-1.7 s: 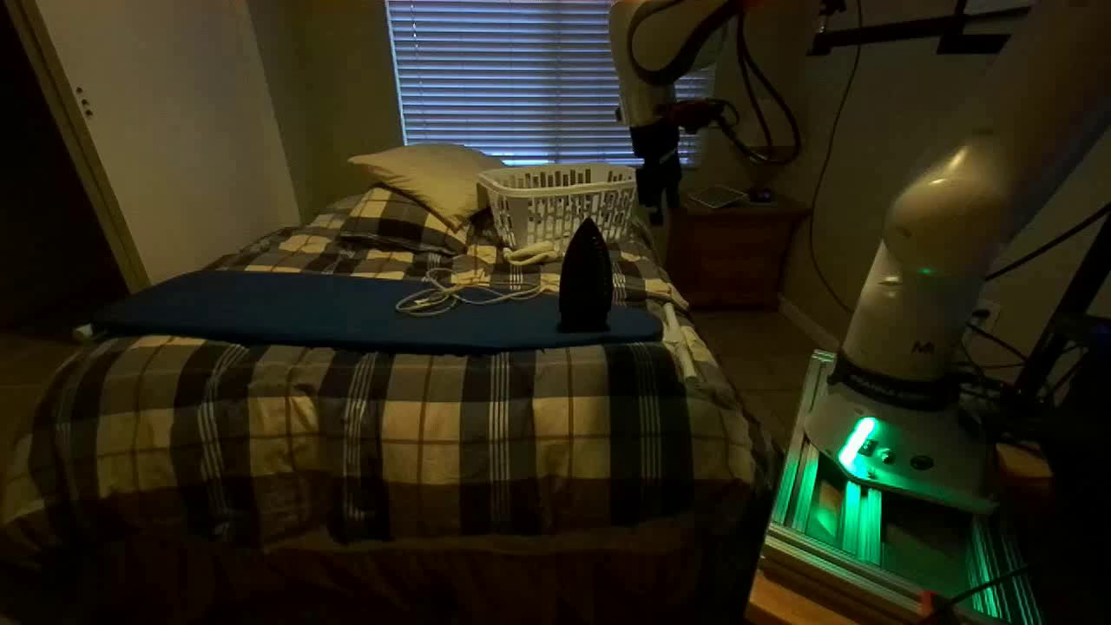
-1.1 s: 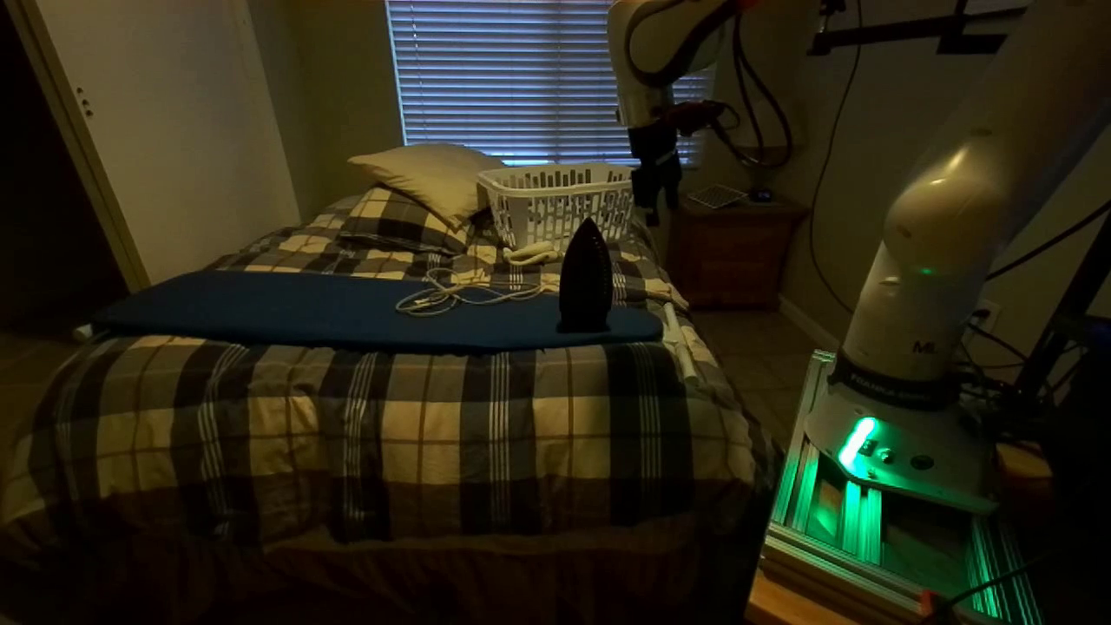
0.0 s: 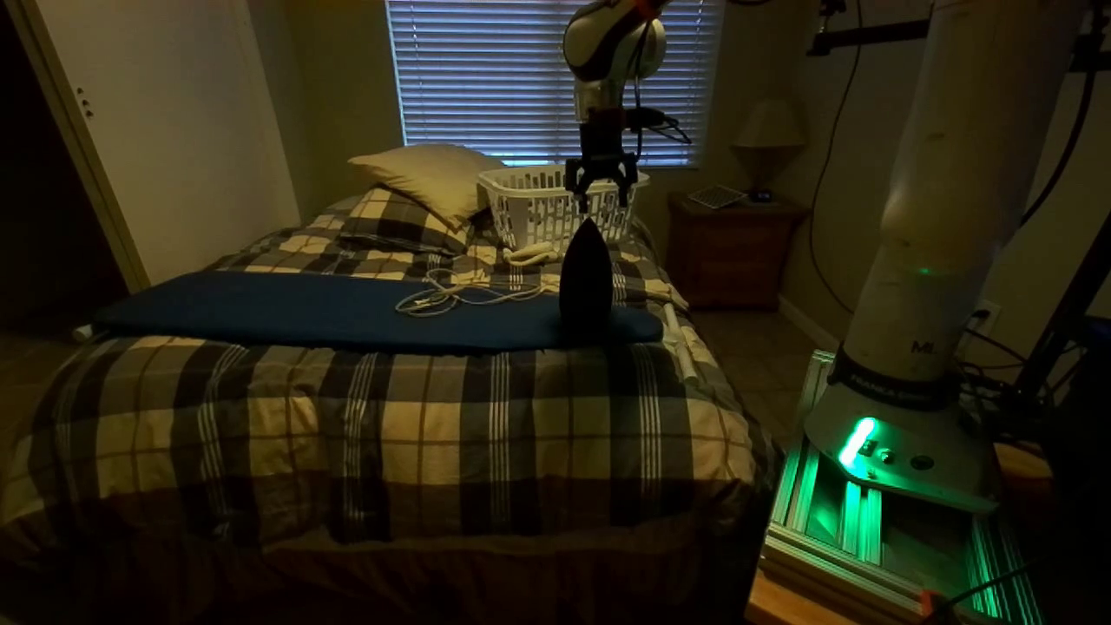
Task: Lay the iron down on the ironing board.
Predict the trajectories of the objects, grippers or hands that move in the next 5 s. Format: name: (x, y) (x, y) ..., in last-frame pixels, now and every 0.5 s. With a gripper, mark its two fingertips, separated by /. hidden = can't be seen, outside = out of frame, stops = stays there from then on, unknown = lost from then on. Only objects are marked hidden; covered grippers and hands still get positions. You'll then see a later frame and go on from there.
gripper: (623, 206)/(587, 213) (623, 206)/(587, 213) (633, 206)/(597, 215) (657, 198)/(622, 207) (652, 197)/(618, 203) (645, 201)/(612, 205) (643, 204)/(608, 206) (624, 217)/(593, 210) (607, 224)/(577, 214) (607, 242)/(576, 235) (606, 251)/(573, 245)

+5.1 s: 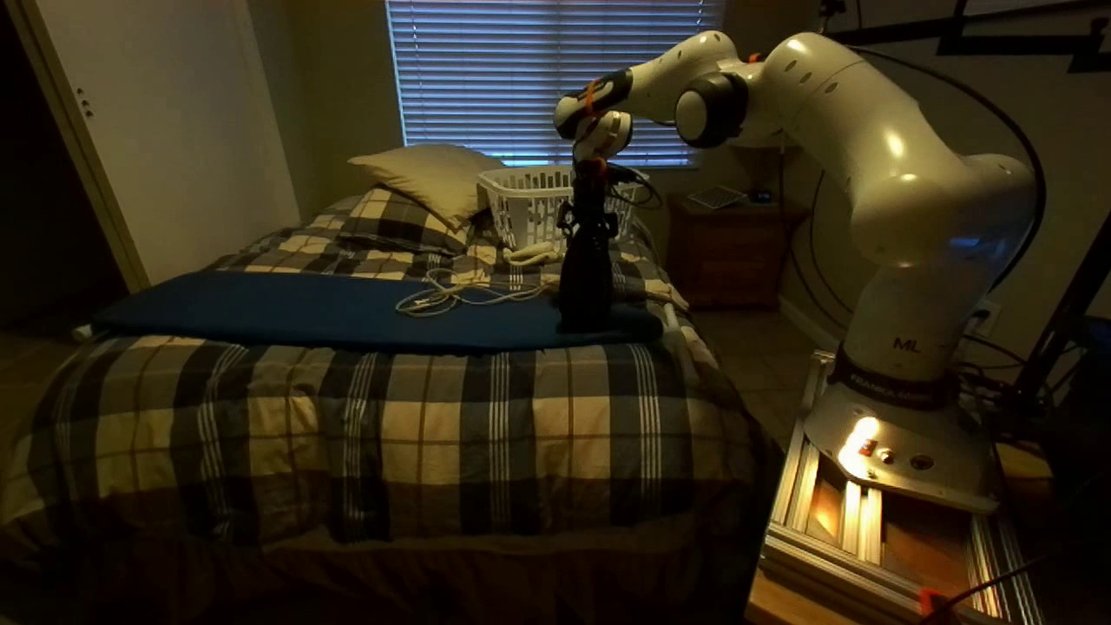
clothes iron: (585, 279) (587, 278) (587, 276) (582, 272) (571, 266) (557, 260) (542, 269) (538, 273) (541, 273) (553, 274) (555, 274)
gripper: (607, 252)/(573, 247) (595, 260)/(574, 257) (591, 260)/(575, 258) (584, 252)/(567, 252) (569, 243)/(553, 245) (558, 231)/(542, 233) (550, 236)/(534, 238) (542, 233)/(527, 235) (558, 228)/(532, 231) (581, 240)/(552, 246) (579, 240)/(552, 246)

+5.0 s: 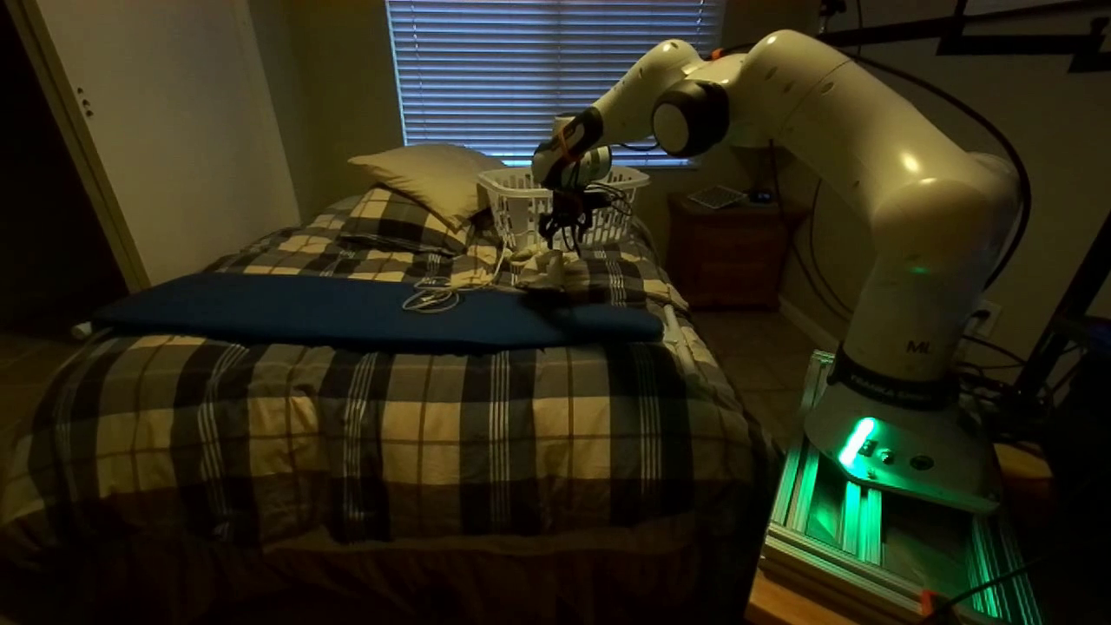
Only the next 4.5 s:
clothes iron: (555, 274) (555, 274) (555, 274) (554, 274) (544, 277) (535, 285) (532, 291) stops
gripper: (579, 240)/(552, 246) (571, 244)/(543, 248) (563, 257)/(544, 258) (559, 259)/(547, 259) (557, 258)/(545, 258) (552, 267)/(538, 267) (542, 272)/(526, 271) (545, 236)/(511, 234) (543, 199)/(509, 203) (537, 189)/(504, 195)

